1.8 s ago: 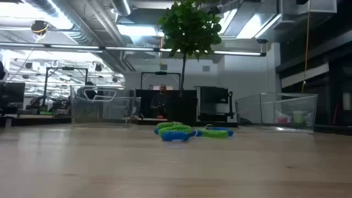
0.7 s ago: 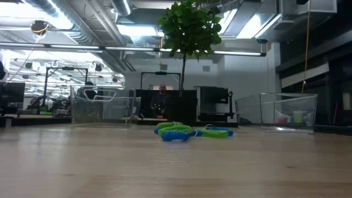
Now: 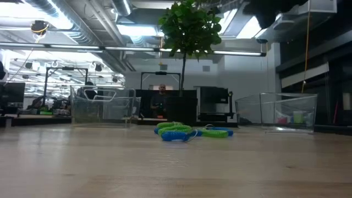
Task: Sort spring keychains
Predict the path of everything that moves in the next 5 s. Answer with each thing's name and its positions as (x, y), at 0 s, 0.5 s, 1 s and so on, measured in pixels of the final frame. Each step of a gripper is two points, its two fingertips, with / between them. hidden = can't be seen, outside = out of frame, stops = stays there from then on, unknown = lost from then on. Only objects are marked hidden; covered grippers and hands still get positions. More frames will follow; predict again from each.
blue spring keychain: (221, 132) (221, 132) (221, 132) (221, 132) (221, 132) (221, 132) (221, 132) (221, 132) (222, 130) (222, 127) (216, 104)
robot's right gripper: (243, 15)/(241, 17) (232, 35)/(231, 37) (224, 20)/(223, 22) (230, 18)/(228, 20) (215, 56)/(214, 58) (212, 104)/(211, 104) (221, 116)/(219, 115) (224, 132)/(221, 130) (230, 143)/(225, 141) (224, 141)/(224, 141) (214, 104)/(214, 104)

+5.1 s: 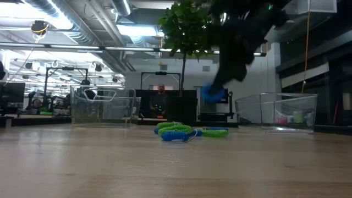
blue spring keychain: (212, 93) (200, 1) (201, 0) (211, 20) (221, 39) (236, 53) (252, 66) (261, 74) (257, 125) stops
robot's right gripper: (210, 86)/(210, 86) outside outside (209, 21)/(209, 21) (225, 41)/(226, 41) (234, 54)/(235, 54) (251, 67)/(251, 67) (258, 74)/(259, 73) (257, 74)/(260, 73) (256, 74)/(259, 74) (230, 61)/(233, 63)

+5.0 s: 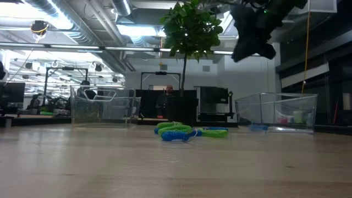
robot's right gripper: (230, 61)/(233, 63) (220, 48)/(221, 52) (217, 92)/(217, 93) (216, 122)/(216, 121) (209, 122)/(209, 120) (205, 122)/(207, 120) (216, 133)/(217, 131) (217, 134)/(217, 134) (205, 122)/(205, 122) (196, 93)/(196, 93) (199, 95)/(202, 97)

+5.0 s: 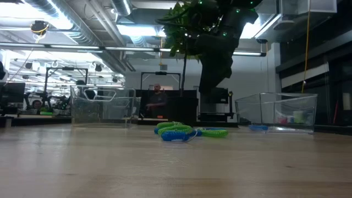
blue spring keychain: (212, 131) (212, 131) (212, 131) (211, 131) (213, 131) (219, 116) (230, 83) (244, 43) (258, 42) (275, 64) (298, 90)
robot's right gripper: (199, 95)/(202, 97) (205, 120)/(207, 118) (213, 134)/(215, 132) (214, 134)/(215, 134) (215, 134)/(215, 134) (223, 127)/(223, 127) (231, 77)/(231, 77) (248, 31)/(248, 31) (258, 46)/(258, 46) (276, 68)/(276, 68) (285, 80)/(288, 77)

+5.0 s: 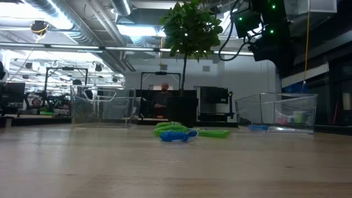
blue spring keychain: (298, 90) (307, 123) stops
blue spring keychain: (176, 136) (176, 136) (176, 136) (176, 136) (176, 136) (176, 136) (176, 136) (176, 136) (176, 136) (182, 137) (194, 137)
robot's right gripper: (285, 80)/(288, 77) (271, 83)/(278, 81) (259, 81)/(264, 82) (220, 62)/(221, 68) (203, 44)/(203, 51) (202, 59)/(200, 64) (189, 91)/(188, 97) (176, 114)/(188, 123) (155, 103)/(169, 117) (157, 124)/(171, 136) (181, 142)/(194, 148)

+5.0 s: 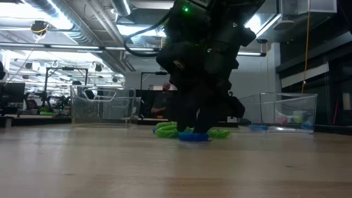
blue spring keychain: (194, 137) (198, 137) (210, 135) (197, 123) (178, 93) (158, 41) (189, 42) (207, 33) hidden hidden (263, 15)
robot's right gripper: (181, 142)/(194, 148) (189, 146)/(198, 149) (205, 151)/(207, 151) (199, 142)/(199, 142) (164, 95)/(165, 96) (150, 39)/(151, 40) (190, 46)/(189, 47) (206, 40)/(205, 40) (222, 11)/(222, 12) outside (255, 14)/(255, 14)

